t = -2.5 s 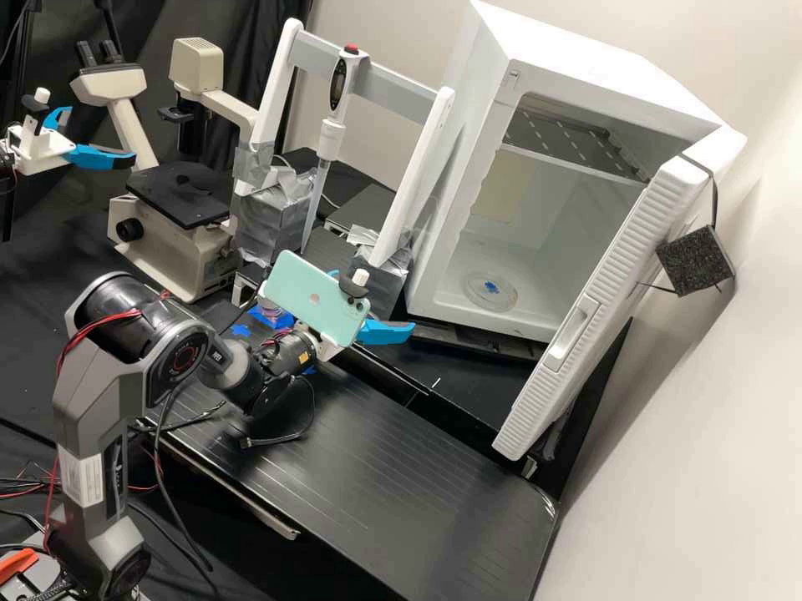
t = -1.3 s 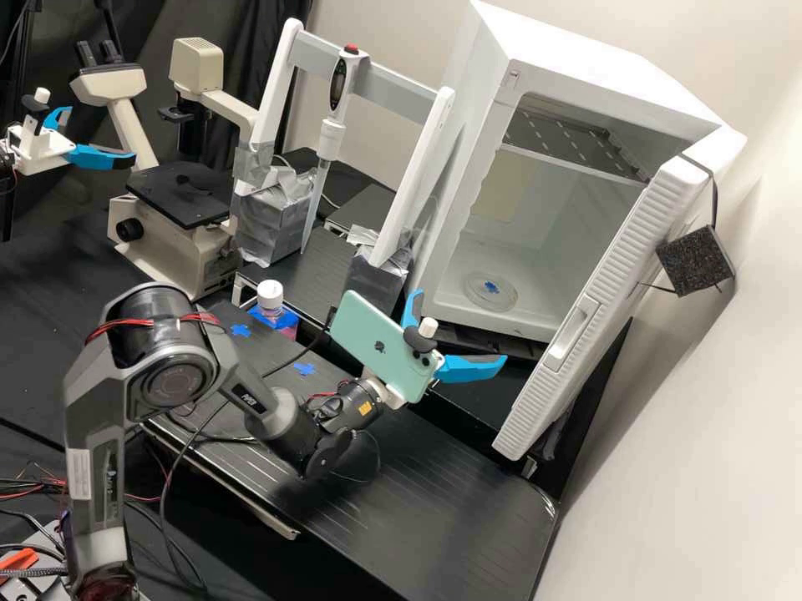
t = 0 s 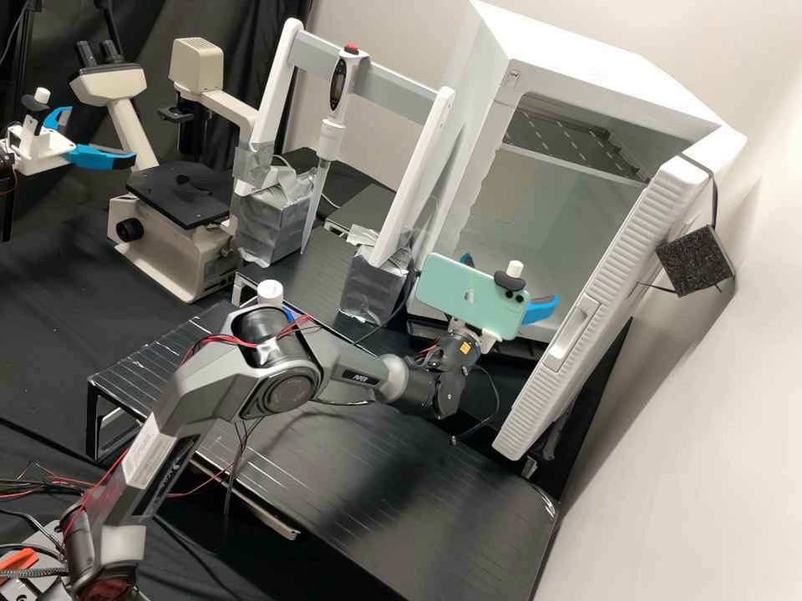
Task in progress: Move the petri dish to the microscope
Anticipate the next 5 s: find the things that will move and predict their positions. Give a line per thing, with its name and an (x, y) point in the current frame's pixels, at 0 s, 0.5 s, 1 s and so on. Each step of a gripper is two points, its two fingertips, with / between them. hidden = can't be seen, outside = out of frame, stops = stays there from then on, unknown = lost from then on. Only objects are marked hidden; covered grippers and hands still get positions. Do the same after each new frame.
clear petri dish: hidden hidden hidden hidden hidden hidden hidden hidden hidden (471, 329) (430, 314)
robot's right gripper: (557, 300)/(469, 257) (539, 292)/(453, 254) (538, 307)/(455, 271) (541, 308)/(458, 272) (525, 293)/(477, 274) (523, 293)/(474, 275) (522, 293)/(474, 275) (528, 300)/(479, 281) (535, 317)/(485, 294) (519, 329)/(468, 302) (476, 330)/(422, 300)

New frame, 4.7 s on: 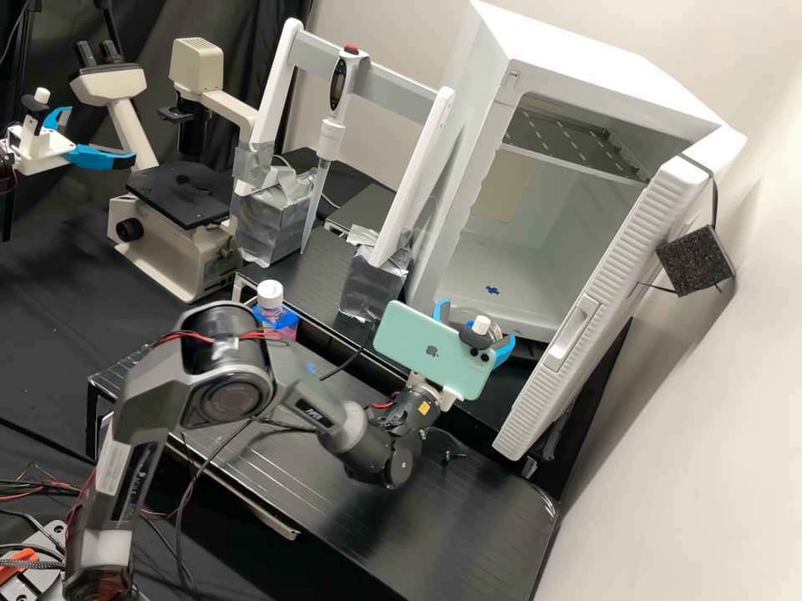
clear petri dish: (471, 329) (402, 304) (253, 231) (150, 189) (142, 180) hidden hidden hidden (168, 177) (172, 181) (173, 182)
robot's right gripper: (509, 335)/(456, 306) (443, 308)/(386, 281) (290, 214)/(220, 208) (181, 166)/(105, 171) (193, 177)/(120, 180) (204, 152)/(135, 155) (191, 153)/(126, 153) (187, 160)/(127, 159) (196, 163)/(139, 159) (199, 175)/(145, 171) (205, 172)/(153, 170)

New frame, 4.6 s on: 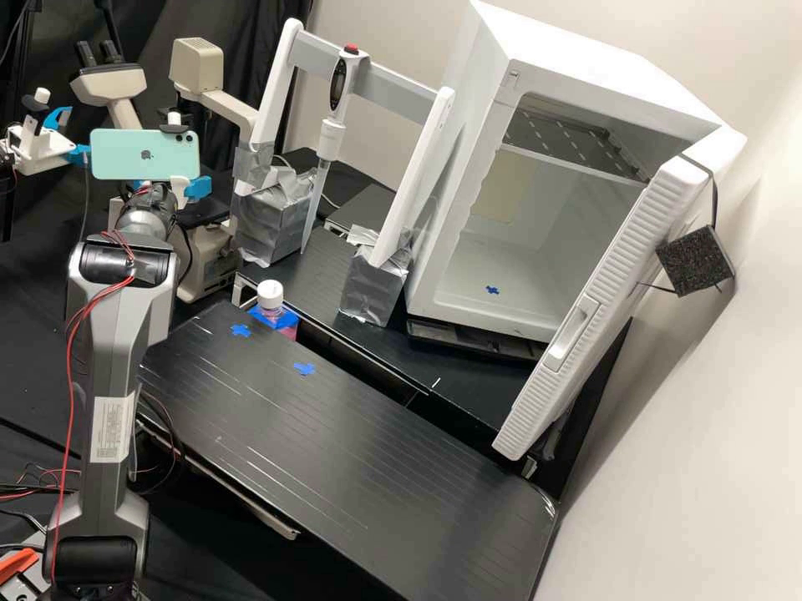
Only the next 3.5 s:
robot's right gripper: (202, 176)/(149, 172) (205, 172)/(153, 169) (225, 177)/(136, 169) (220, 176)/(130, 168) (217, 188)/(124, 176) (240, 179)/(136, 159) (301, 208)/(192, 167) (369, 301)/(282, 230)

